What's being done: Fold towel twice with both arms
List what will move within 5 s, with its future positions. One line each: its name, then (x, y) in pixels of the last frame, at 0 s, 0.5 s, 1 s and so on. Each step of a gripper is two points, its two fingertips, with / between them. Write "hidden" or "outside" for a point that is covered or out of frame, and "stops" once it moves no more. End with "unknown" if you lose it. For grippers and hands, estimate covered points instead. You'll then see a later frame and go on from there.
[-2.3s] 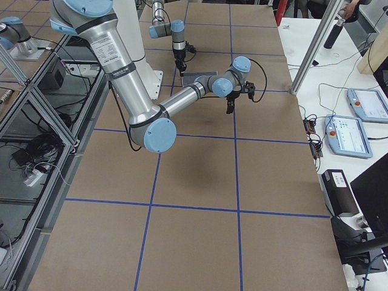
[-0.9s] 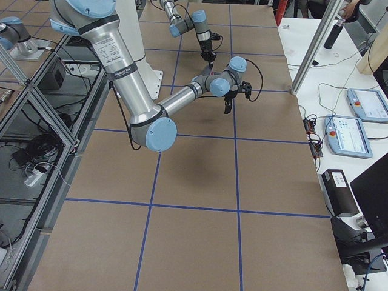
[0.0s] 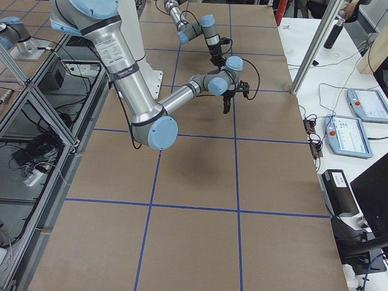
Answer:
robot's left gripper: (221, 72)/(221, 72) (227, 73)/(227, 73) (225, 75)/(225, 75) (219, 73)/(219, 73) (218, 70)/(218, 70) (218, 73)/(218, 73) (221, 75)/(221, 75) (226, 81)/(226, 81) (229, 82)/(229, 82) (230, 81)/(230, 81) (230, 78)/(234, 79)

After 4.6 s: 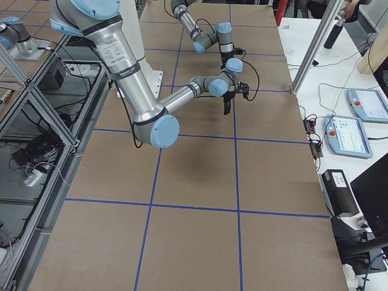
robot's left gripper: (230, 81)/(230, 81) (229, 76)/(235, 77) (225, 73)/(234, 75) (225, 69)/(233, 71) (229, 45)/(234, 48) (230, 19)/(231, 25) (224, 0)/(223, 6) outside/(218, 0) stops
robot's right gripper: (225, 102)/(225, 114) (226, 99)/(226, 111) (226, 98)/(226, 110) (229, 94)/(228, 106) (239, 102)/(240, 114) (243, 123)/(247, 136) (237, 149)/(241, 167) (230, 164)/(232, 184) (223, 172)/(224, 192) (207, 183)/(207, 204) (205, 183)/(205, 203)

